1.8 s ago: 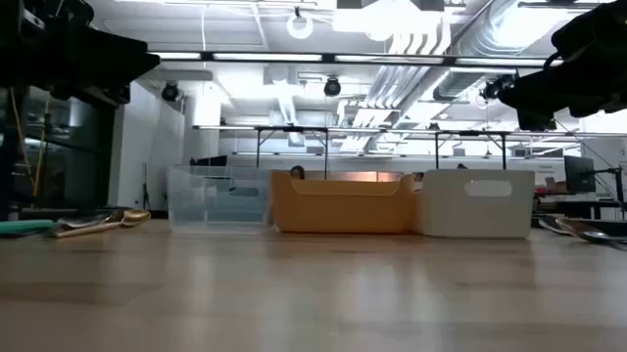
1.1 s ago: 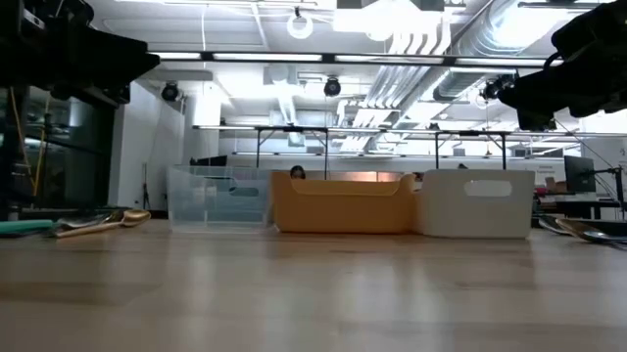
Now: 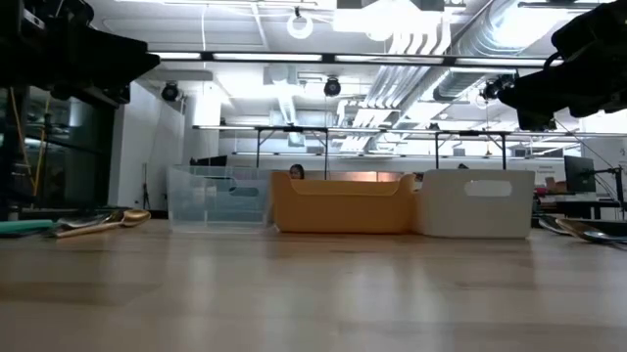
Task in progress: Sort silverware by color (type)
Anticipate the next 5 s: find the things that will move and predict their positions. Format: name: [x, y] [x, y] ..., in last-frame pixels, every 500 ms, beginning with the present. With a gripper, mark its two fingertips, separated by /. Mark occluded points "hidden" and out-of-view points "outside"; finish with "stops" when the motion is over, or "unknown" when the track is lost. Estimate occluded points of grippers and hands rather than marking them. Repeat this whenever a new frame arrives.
robot's right gripper: [515, 86]/[498, 96] [515, 86]/[498, 97] [515, 86]/[498, 96] [515, 86]/[498, 96] [515, 86]/[498, 97] [514, 87]/[498, 96] outside outside/[503, 0] outside outside outside

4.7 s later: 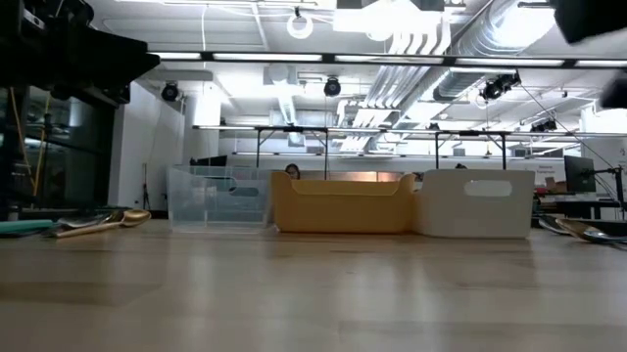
teal-handled spoon: hidden hidden hidden hidden hidden hidden [599, 128] [511, 114] [426, 78] [403, 75] [365, 68]
robot's left gripper: [158, 60]/[148, 50] [158, 60]/[148, 50] [158, 60]/[148, 50] [158, 60]/[148, 50] [158, 60]/[148, 50] [158, 60]/[148, 50] [158, 60]/[148, 50] [158, 60]/[148, 50] [158, 60]/[148, 50] [161, 34]/[150, 18] [227, 23]/[220, 9]
robot's right gripper: outside outside outside outside outside outside [533, 81]/[521, 87] [433, 16]/[428, 26] outside outside/[378, 4] [351, 12]/[351, 19]

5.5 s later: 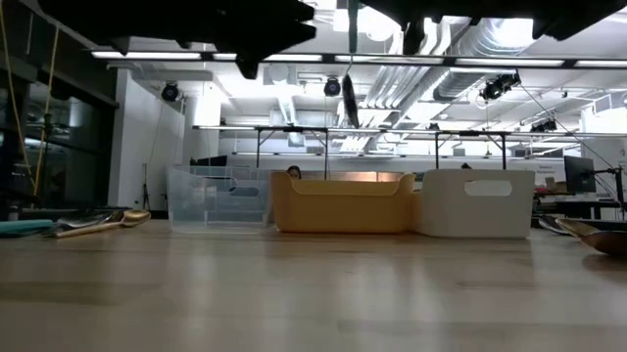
teal-handled spoon: [351, 54] [325, 56] [308, 59] [257, 62] [234, 87] [231, 125] [228, 164] [219, 197] [218, 213] [218, 219] [218, 219]
robot's left gripper: [318, 32]/[318, 16] [329, 31]/[330, 15] [329, 30]/[330, 24] [271, 44]/[272, 41] [240, 47]/[240, 43] [240, 126]/[243, 124] [244, 168]/[247, 166] [240, 177]/[248, 172] [239, 115]/[247, 104] [194, 96]/[197, 82] [155, 132]/[155, 120]
robot's right gripper: outside outside outside outside/[369, 3] [415, 20]/[418, 44] [406, 44]/[414, 65] [416, 85]/[426, 101] [415, 83]/[426, 100] [415, 83]/[427, 99] [415, 83]/[427, 99] [418, 89]/[430, 105]

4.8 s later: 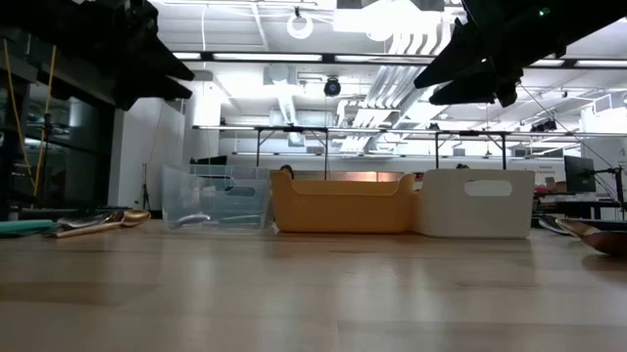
teal-handled utensil: [41, 225] [41, 225] [41, 225] [41, 225] [85, 167] [135, 108] [192, 63] [217, 73] [223, 128] [219, 174] [210, 205]
gold spoon: [107, 225] [107, 225] [107, 225] [107, 225] [116, 226] [124, 227] stops
robot's left gripper: [191, 95]/[193, 80] [65, 191]/[71, 182] [32, 225]/[41, 226] [29, 235]/[36, 238] [73, 195]/[74, 195] [182, 86]/[183, 84] [223, 34]/[223, 31] [228, 49]/[228, 46] [233, 127]/[235, 125] [237, 153]/[239, 153] [228, 161]/[232, 162]
robot's right gripper: [415, 84]/[427, 101] [418, 89]/[430, 106] [418, 89]/[430, 105] [418, 89]/[431, 105] [418, 89]/[431, 105] [418, 89]/[431, 105] [418, 90]/[431, 103] [414, 86]/[426, 99] [403, 104]/[417, 115] stops

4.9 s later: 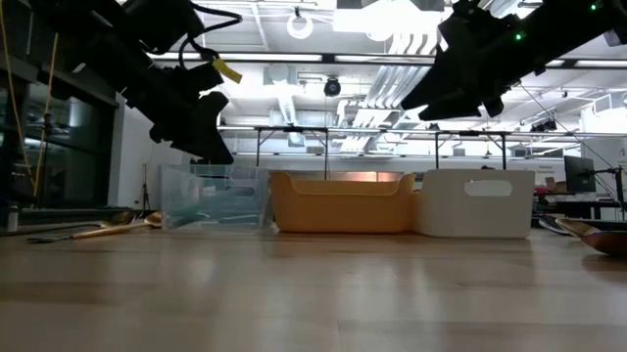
robot's left gripper: [228, 161]/[232, 162] [245, 121]/[250, 118] outside [210, 17]/[206, 2] [210, 19]/[206, 5] [210, 23]/[206, 8] stops
robot's right gripper: [403, 106]/[416, 117] [403, 106]/[417, 117] [399, 99]/[412, 111] [390, 78]/[400, 93] [478, 107]/[488, 135] outside outside outside outside outside outside

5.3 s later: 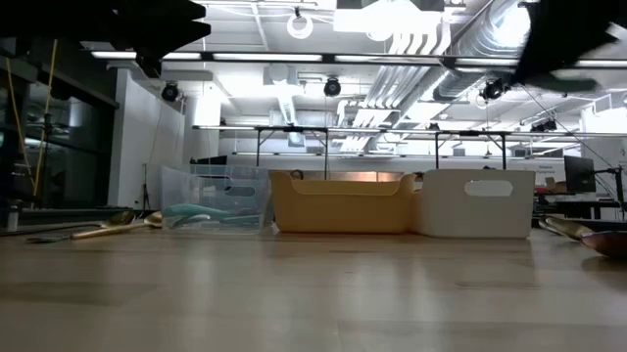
teal-handled utensil: [519, 77] [383, 60] [291, 15] [291, 27] [292, 35] [293, 33] [293, 31] [294, 28] [264, 33] [234, 38] [210, 42]
robot's left gripper: [210, 27]/[206, 12] [210, 20]/[205, 4] [212, 11]/outside [265, 7]/outside [284, 10]/outside [284, 15]/outside [300, 21]/[300, 6] [310, 17]/[310, 11] [291, 31]/[291, 27] [229, 43]/[229, 39] [228, 44]/[228, 40]
robot's right gripper: [506, 80]/[512, 81] [388, 72]/[394, 75] [287, 9]/[289, 17] [286, 37]/[287, 43] [283, 41]/[284, 47] [283, 35]/[285, 41] [282, 30]/[284, 37] [283, 35]/[284, 42] [295, 41]/[300, 56] [354, 72]/[364, 72] [387, 103]/[397, 100]

